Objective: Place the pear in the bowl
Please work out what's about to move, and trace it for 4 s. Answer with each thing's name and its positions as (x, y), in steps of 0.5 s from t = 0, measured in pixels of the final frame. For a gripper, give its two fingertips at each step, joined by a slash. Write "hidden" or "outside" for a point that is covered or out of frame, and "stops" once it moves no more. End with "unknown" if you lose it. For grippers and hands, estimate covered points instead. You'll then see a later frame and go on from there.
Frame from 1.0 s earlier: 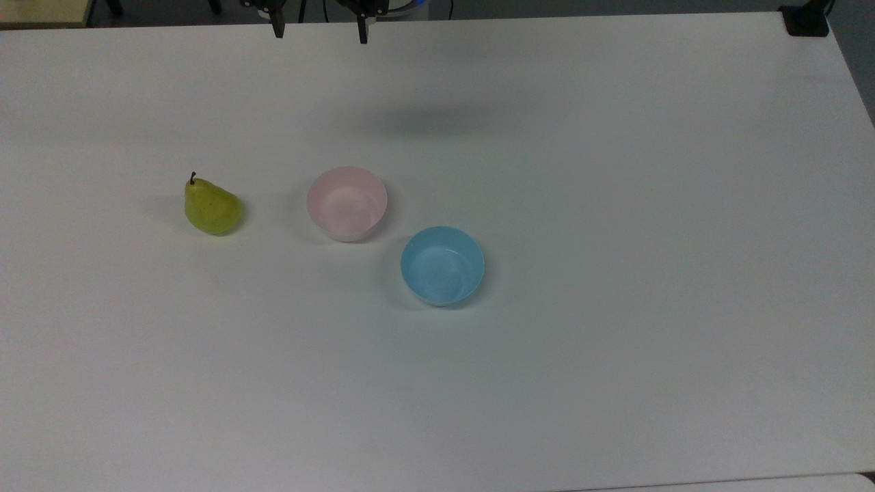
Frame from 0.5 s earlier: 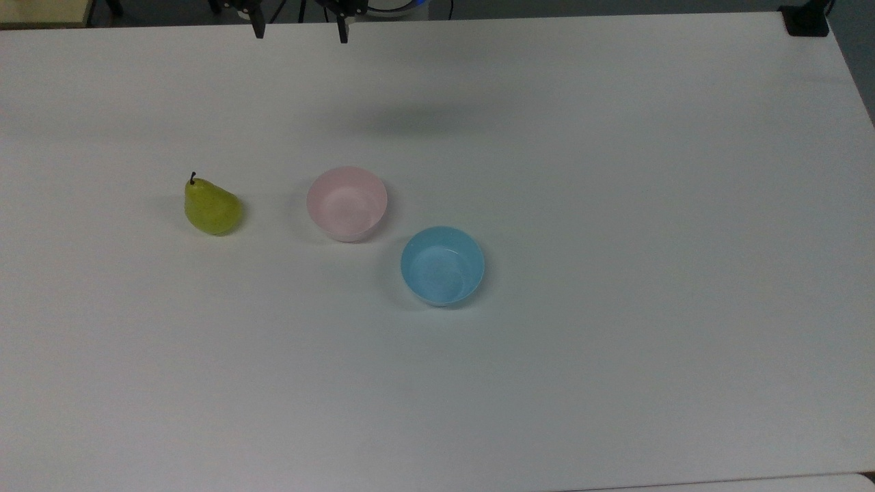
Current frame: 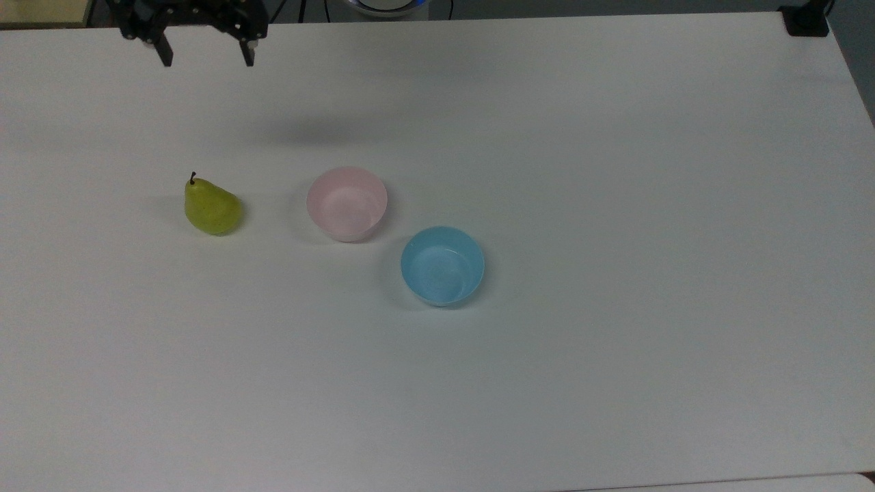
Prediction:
green pear: (213, 205) (213, 205) (213, 205) (208, 208) (204, 210) (215, 186) (300, 178) (337, 198) (347, 206)
gripper: (176, 61)/(250, 62) (163, 144)/(230, 144) (172, 185)/(231, 186) (178, 203)/(227, 203) (179, 205)/(224, 205) (184, 179)/(231, 179) (272, 170)/(319, 169) (314, 193)/(359, 194) (314, 197)/(373, 198)

